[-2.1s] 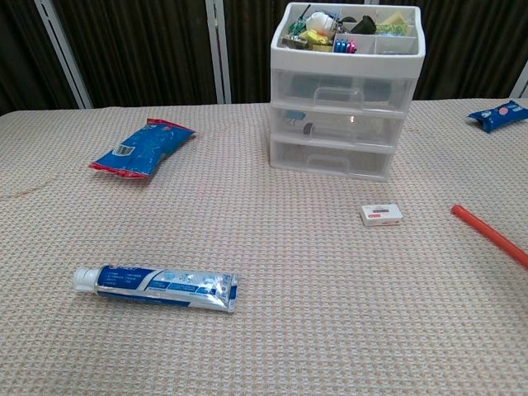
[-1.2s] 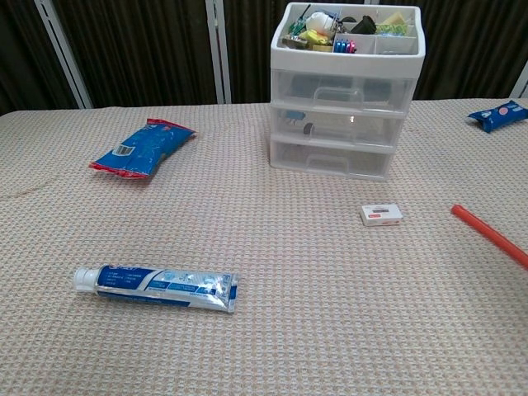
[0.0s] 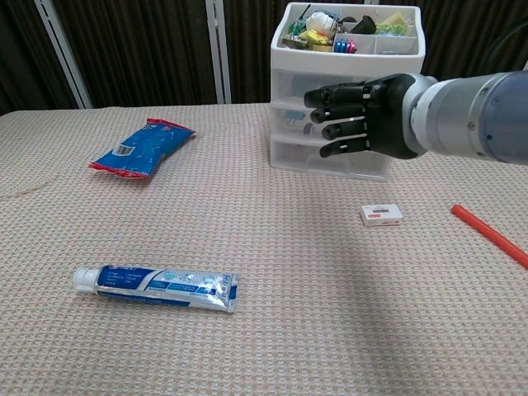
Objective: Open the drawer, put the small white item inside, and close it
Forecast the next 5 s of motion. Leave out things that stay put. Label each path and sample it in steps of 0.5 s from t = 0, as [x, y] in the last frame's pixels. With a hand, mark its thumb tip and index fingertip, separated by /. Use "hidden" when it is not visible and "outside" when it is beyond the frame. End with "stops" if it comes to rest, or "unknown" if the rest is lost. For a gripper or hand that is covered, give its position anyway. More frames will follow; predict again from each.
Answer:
clear plastic drawer: [342, 86] [342, 86] [342, 86] [338, 85] [332, 86] [326, 88] [324, 94] [324, 95] [324, 95] [324, 97] [324, 104]
white drawer organizer: [343, 92] [343, 92] [342, 92] [339, 92] [333, 93] [328, 96] stops
five-fingered robot hand: [313, 116]/[306, 99] [302, 113]/[300, 102] [297, 104]/[304, 101] [298, 97]/[305, 98] [295, 98]/[302, 98] [291, 101]/[297, 100] [302, 119]/[306, 116] [336, 110]/[335, 97] [374, 98]/[368, 78] [387, 106]/[380, 94] [391, 111]/[381, 109]

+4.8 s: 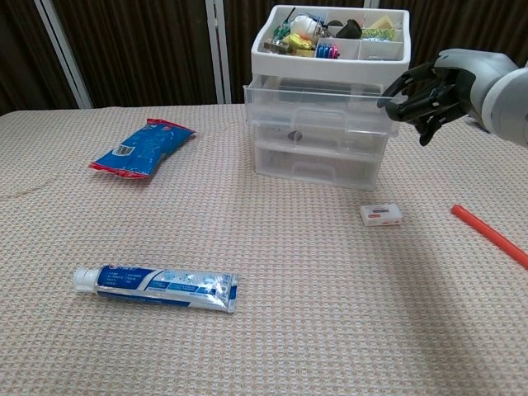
clear plastic drawer: [323, 101] [324, 110] [324, 121] [324, 126] stops
five-fingered robot hand: [388, 107]/[379, 105] [395, 116]/[385, 114] [397, 127]/[390, 107] [418, 136]/[425, 92] [445, 170]/[458, 120] [439, 234]/[450, 172] [413, 233]/[422, 191] [388, 237]/[401, 200] [377, 232]/[392, 199] [377, 229]/[389, 203] [376, 231]/[388, 207]

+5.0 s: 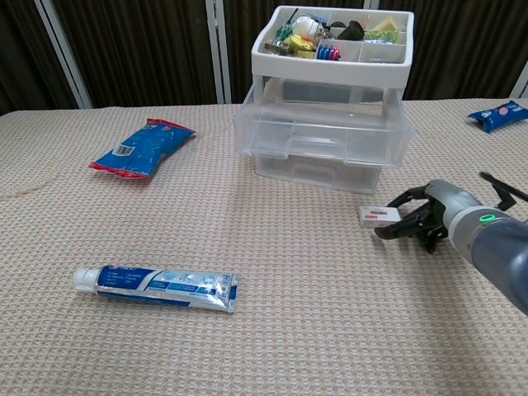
small white box: [380, 217] [379, 219] [375, 204] [435, 173] [505, 106] [507, 36] [412, 37] [373, 49] [368, 110] [373, 144] [373, 144]
five-fingered robot hand: [376, 231]/[388, 207] [376, 231]/[388, 213] [373, 217]/[386, 200] [432, 187]/[446, 169] [506, 119]/[518, 99] [510, 53]/[522, 26] [411, 57]/[427, 26] [374, 63]/[387, 36] [369, 60]/[378, 31] [409, 70]/[405, 27] [500, 163]/[462, 70]

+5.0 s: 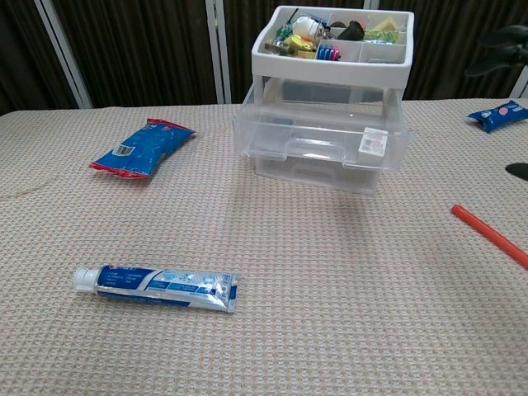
small white box: [373, 144] [373, 144] [373, 144] [373, 144] [373, 143] [373, 133] hidden hidden hidden hidden hidden
clear plastic drawer: [323, 128] [323, 128] [323, 128] [323, 128] [324, 126] [327, 116] [321, 111] [319, 111] [318, 110] [318, 100] [323, 93]
five-fingered robot hand: [507, 169]/[466, 73] [477, 214]/[410, 133] [435, 222]/[363, 160] [412, 223]/[339, 170] [401, 223]/[330, 174] [399, 206]/[332, 162] [390, 195]/[324, 152] [388, 193]/[322, 152] [370, 190]/[304, 149] [360, 176]/[300, 138] [380, 163]/[324, 126]

